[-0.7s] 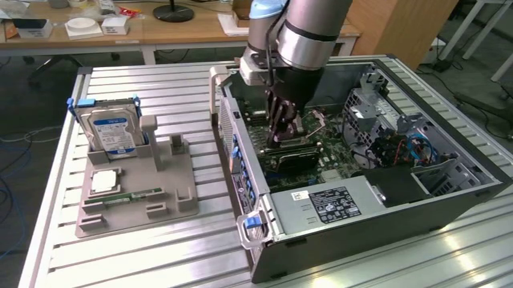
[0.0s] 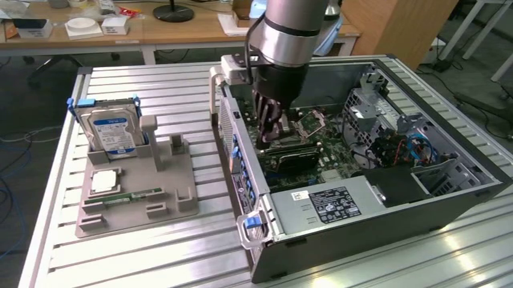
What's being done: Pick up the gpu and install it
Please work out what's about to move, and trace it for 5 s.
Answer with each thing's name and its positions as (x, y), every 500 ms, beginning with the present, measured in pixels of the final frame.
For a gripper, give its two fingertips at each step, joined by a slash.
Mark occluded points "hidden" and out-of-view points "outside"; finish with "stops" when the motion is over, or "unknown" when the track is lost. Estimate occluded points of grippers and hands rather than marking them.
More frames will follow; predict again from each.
gripper: (262, 148)/(263, 150) (258, 149)/(259, 151) (256, 150)/(256, 151) (252, 149)/(252, 150) (252, 149)/(252, 150) (251, 151)/(252, 152) (252, 151)/(252, 153) (256, 151)/(257, 152) (260, 150)/(261, 151) (266, 150)/(266, 151) (270, 150)/(271, 151)

